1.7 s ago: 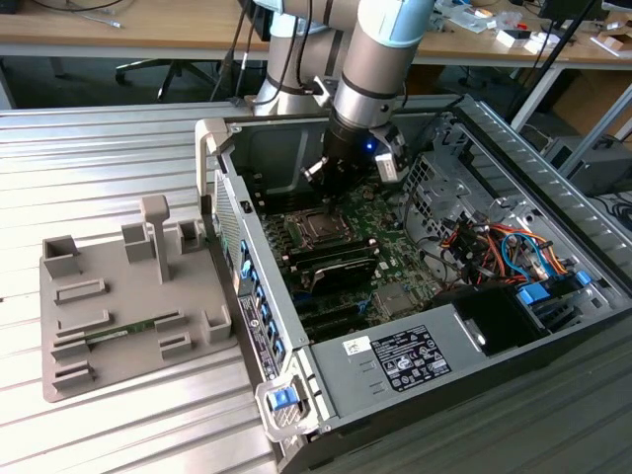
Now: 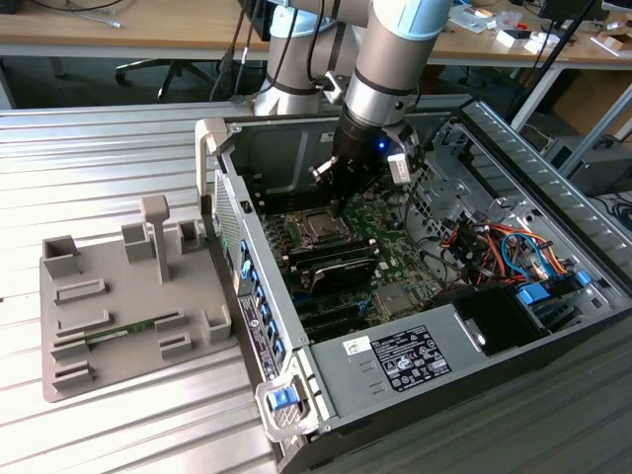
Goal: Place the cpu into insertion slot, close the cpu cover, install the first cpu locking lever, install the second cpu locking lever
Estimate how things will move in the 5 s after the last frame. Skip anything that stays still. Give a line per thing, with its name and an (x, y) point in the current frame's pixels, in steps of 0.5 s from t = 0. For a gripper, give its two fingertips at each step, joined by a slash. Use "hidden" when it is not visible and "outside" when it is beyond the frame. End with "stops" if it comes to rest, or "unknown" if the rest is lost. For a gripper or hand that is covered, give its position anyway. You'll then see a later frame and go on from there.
gripper: (336, 212)/(336, 212) (337, 210)/(337, 210) (337, 210)/(337, 210) (337, 210)/(337, 210) (337, 210)/(337, 210) (343, 211)/(343, 211) (349, 222)/(349, 222) (351, 227)/(351, 227) (352, 232)/(352, 232) (349, 237)/(349, 237) (341, 238)/(340, 238)

